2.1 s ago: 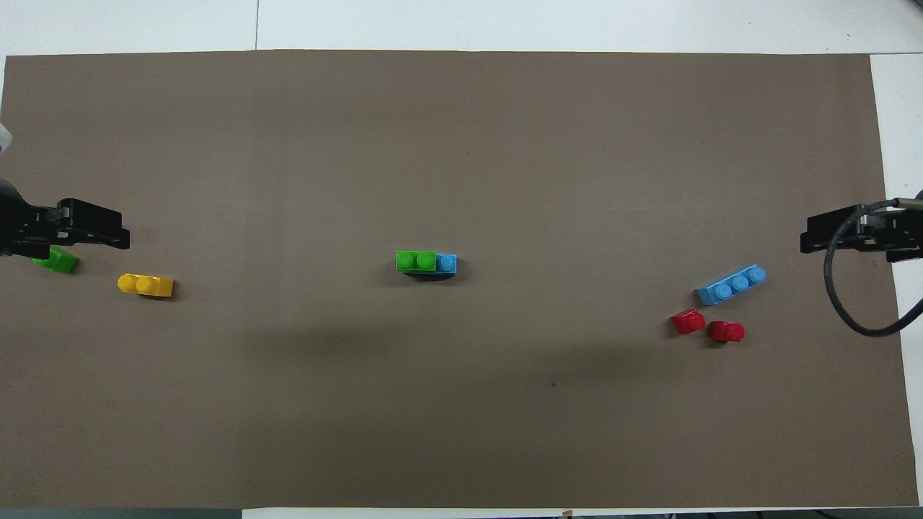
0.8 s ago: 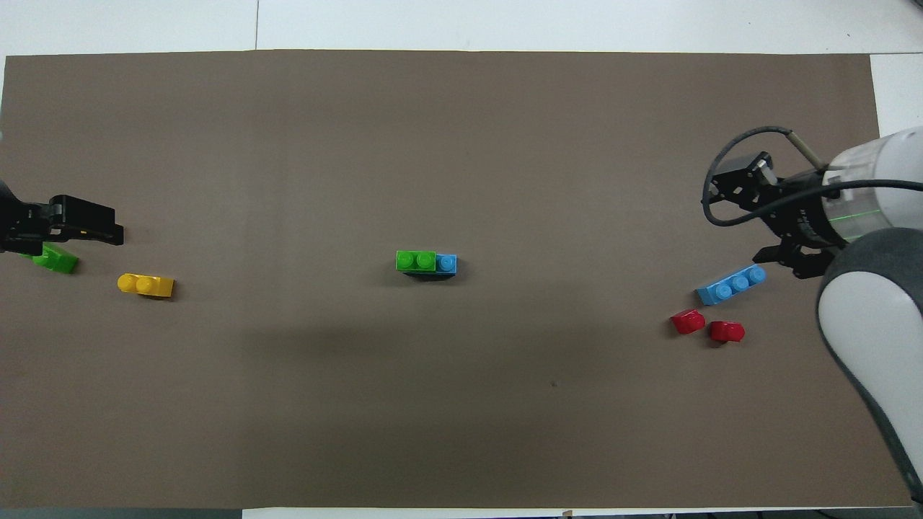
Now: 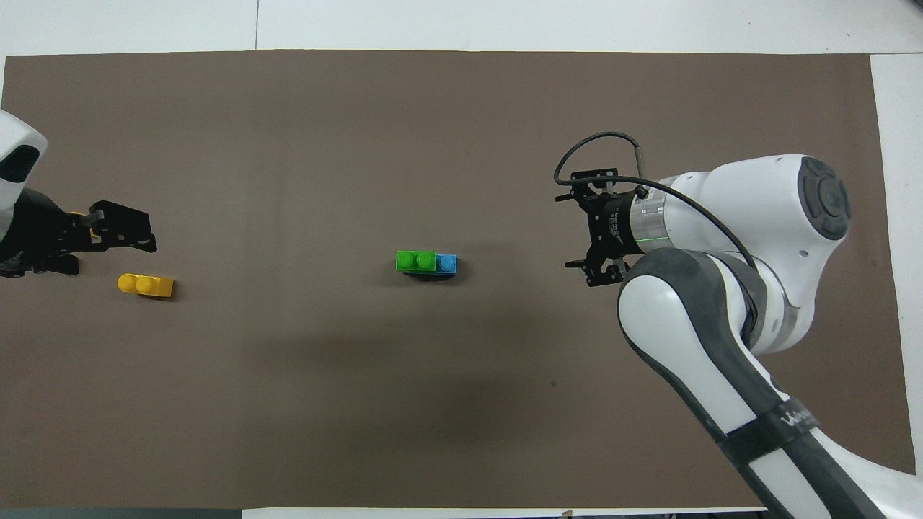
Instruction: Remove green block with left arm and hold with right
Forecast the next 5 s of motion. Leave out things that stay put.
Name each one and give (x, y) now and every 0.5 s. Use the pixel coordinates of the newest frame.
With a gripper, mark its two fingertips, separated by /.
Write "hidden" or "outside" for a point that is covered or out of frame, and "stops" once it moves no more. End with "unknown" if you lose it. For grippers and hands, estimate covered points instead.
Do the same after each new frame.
robot's left gripper: (146, 242)/(73, 263) (219, 253)/(155, 292) (309, 251)/(279, 317) (369, 263)/(362, 329) (391, 249)/(395, 309) (392, 235)/(401, 292) (394, 232)/(403, 287) (397, 226)/(406, 280) (401, 222)/(411, 275) (406, 222)/(415, 274) (412, 235)/(415, 255)
robot's right gripper: (570, 260)/(561, 201) (521, 288)/(510, 235) (473, 279)/(466, 227) (455, 279)/(448, 229) (447, 282)/(441, 237) (446, 274)/(443, 243) (450, 256)/(450, 238) stops

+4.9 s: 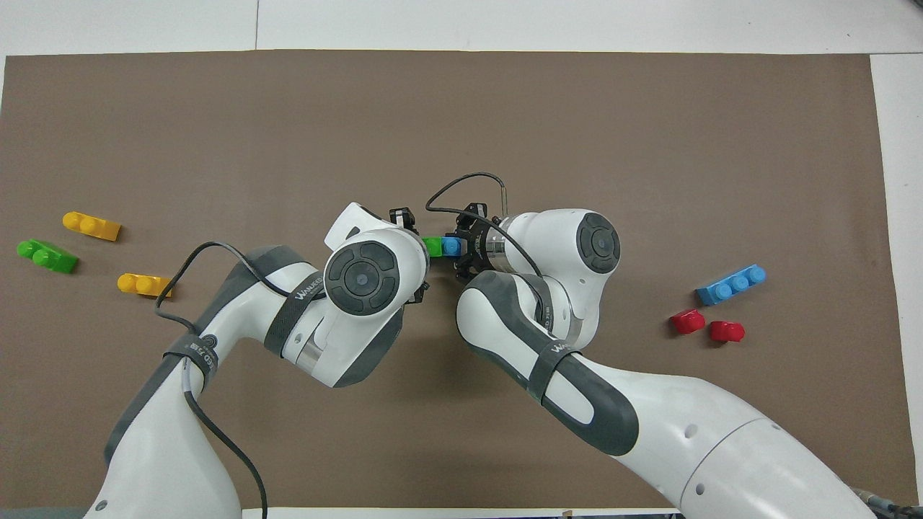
green block: (421, 248) (422, 247) (393, 242) (320, 236) (239, 225) (203, 208) (184, 191) stops
long blue block: (433, 248) (433, 248) (442, 236) (600, 217) (673, 227) (676, 233) stops
robot's left gripper: (412, 234)/(416, 264) (412, 235)/(415, 255) (384, 231)/(387, 252) (310, 223)/(310, 245) (229, 208)/(224, 229) (183, 197)/(177, 217) (177, 177)/(172, 195) (171, 175)/(167, 193) (174, 162)/(163, 199) (168, 148)/(145, 193) (160, 158)/(113, 194)
robot's right gripper: (451, 254)/(451, 236) (451, 254)/(451, 236) (459, 246)/(460, 228) (602, 217)/(598, 197) (700, 235)/(695, 216) (685, 240)/(679, 222) (685, 248)/(674, 212) (738, 234)/(709, 188) (811, 229)/(755, 192) (883, 214)/(800, 207) (887, 220)/(805, 217)

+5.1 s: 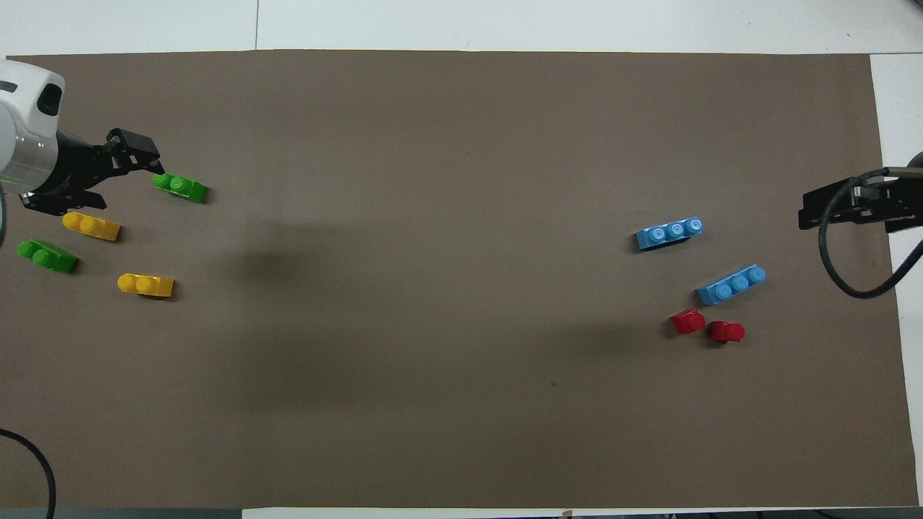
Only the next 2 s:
robot's left gripper: (153, 169)/(99, 200) (116, 222)/(45, 234) (120, 253)/(48, 258) (111, 254)/(36, 258) (108, 254)/(32, 258)

